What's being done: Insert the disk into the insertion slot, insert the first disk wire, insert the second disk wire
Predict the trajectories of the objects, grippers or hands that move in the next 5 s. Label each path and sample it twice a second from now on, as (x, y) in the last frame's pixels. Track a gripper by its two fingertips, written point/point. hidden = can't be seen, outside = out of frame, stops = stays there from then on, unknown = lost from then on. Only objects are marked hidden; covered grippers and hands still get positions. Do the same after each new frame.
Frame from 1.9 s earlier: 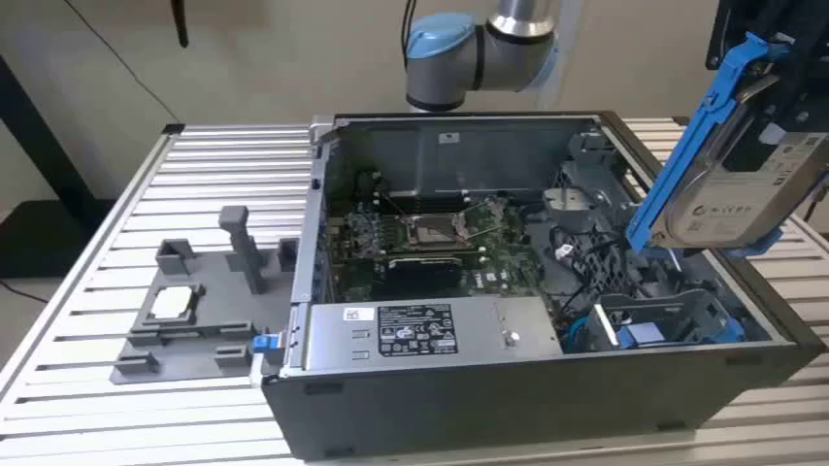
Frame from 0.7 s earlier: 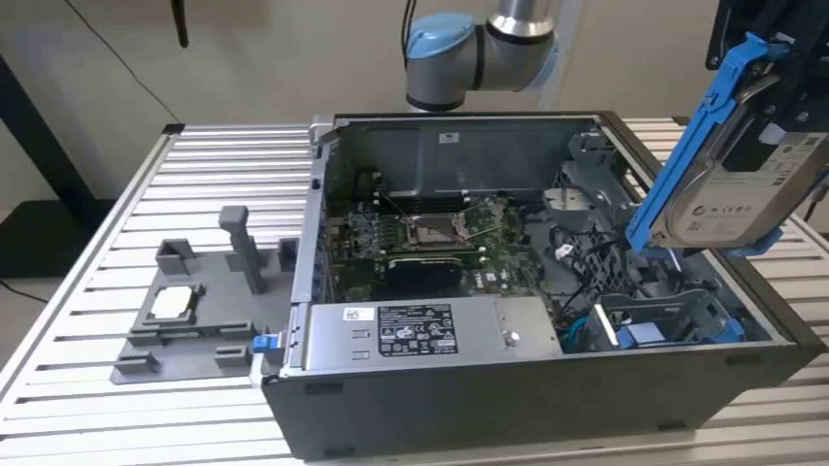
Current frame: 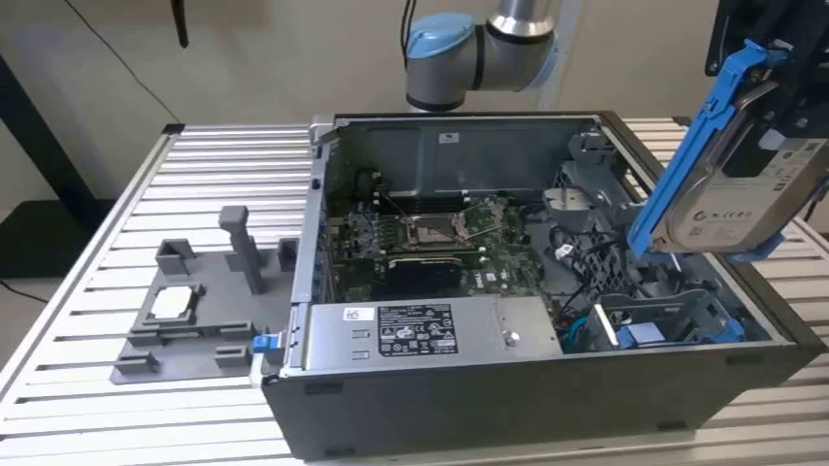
hard disk in blue caddy: (758, 158) (755, 167) (751, 175) (749, 180) (746, 186) (744, 191) (742, 197) (741, 203) (739, 208) (737, 214) (734, 221)
gripper: (715, 154)/(736, 173) (711, 162)/(732, 181) (707, 170)/(727, 190) (704, 176)/(725, 195) (702, 181)/(722, 200) (700, 186)/(721, 205) (699, 192)/(720, 212) (699, 198)/(720, 218) (698, 204)/(719, 224) (697, 209)/(717, 230) (695, 215)/(715, 236)

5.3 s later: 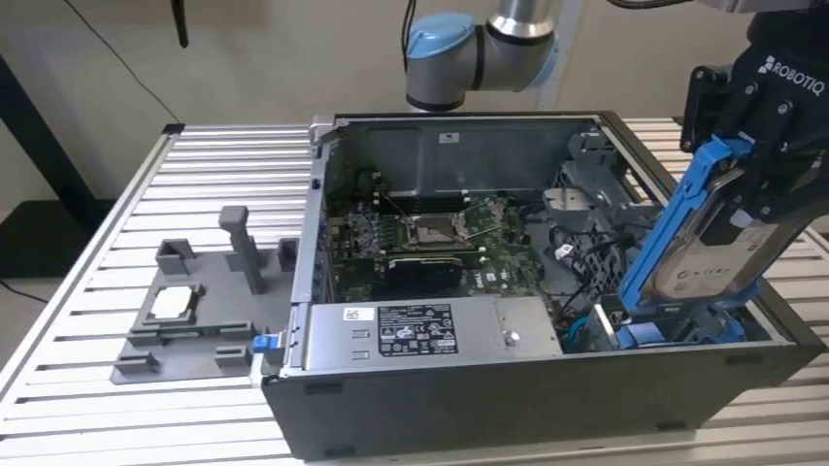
hard disk in blue caddy: (732, 225) (726, 231) (721, 237) (719, 238) (717, 241) (714, 245) (711, 249) (709, 253) (706, 258) (701, 265) (697, 273)
gripper: (692, 219)/(712, 240) (687, 226)/(706, 247) (682, 229)/(701, 250) (679, 231)/(696, 251) (678, 233)/(696, 254) (676, 238)/(693, 259) (674, 241)/(690, 262) (672, 244)/(689, 265) (669, 248)/(686, 269) (666, 254)/(682, 275) (661, 263)/(677, 284)

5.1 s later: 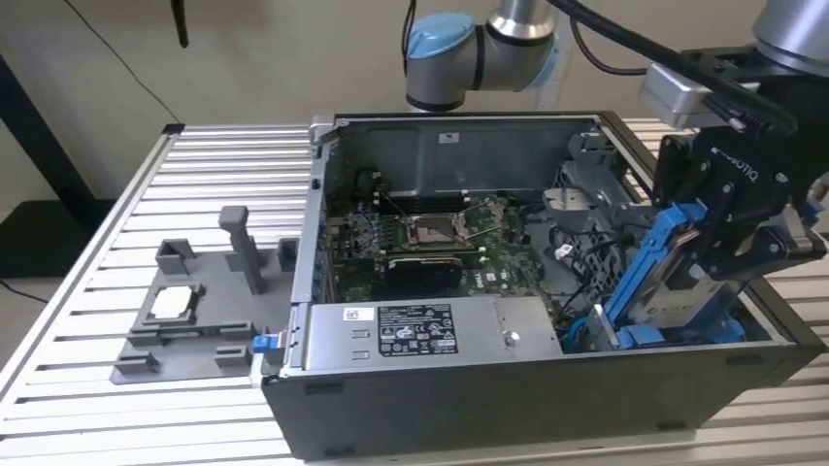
hard disk in blue caddy: (696, 274) (690, 283) (685, 289) (681, 294) stops
gripper: (661, 264)/(676, 285) (656, 271)/(671, 292) (652, 278)/(666, 298) (649, 283)/(662, 304) (648, 284)/(662, 305) (648, 284)/(662, 305) (646, 281)/(664, 309) (646, 281)/(664, 309) (646, 281)/(664, 309) (644, 277)/(667, 312) (653, 263)/(678, 298)

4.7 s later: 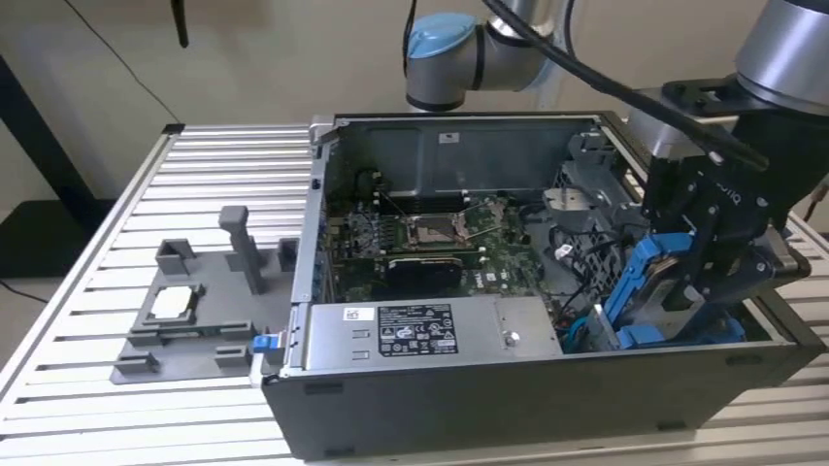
gripper: (646, 273)/(670, 308) (657, 255)/(683, 291) (659, 245)/(684, 281) (654, 233)/(677, 268) (658, 227)/(681, 263) (658, 230)/(681, 266) (656, 237)/(679, 273) (656, 238)/(678, 272) (659, 245)/(674, 268) stops

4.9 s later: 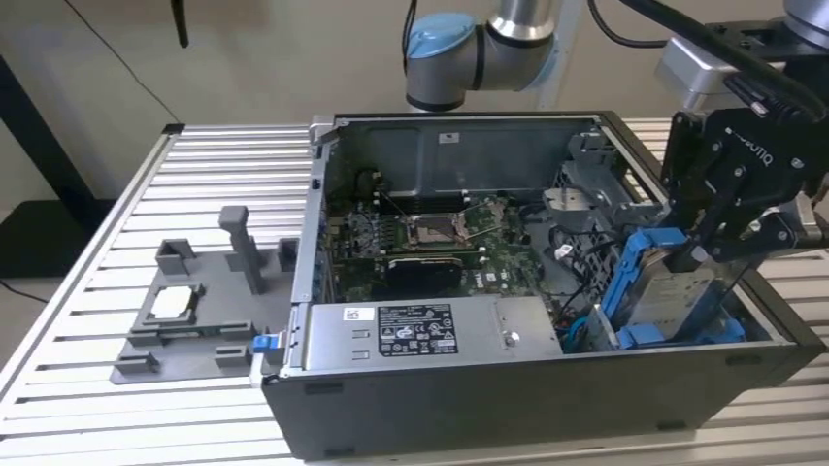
hard disk in blue caddy: (675, 296) (676, 298) (679, 299) (660, 326) (640, 352) stops
gripper: (663, 244)/(677, 267) (663, 246)/(677, 268) (666, 253)/(680, 275) (673, 256)/(687, 278) (674, 255)/(687, 277) (677, 249)/(691, 271) (683, 244)/(698, 266) (685, 241)/(700, 262) (688, 238)/(704, 260) (687, 236)/(703, 257) (689, 232)/(706, 252)

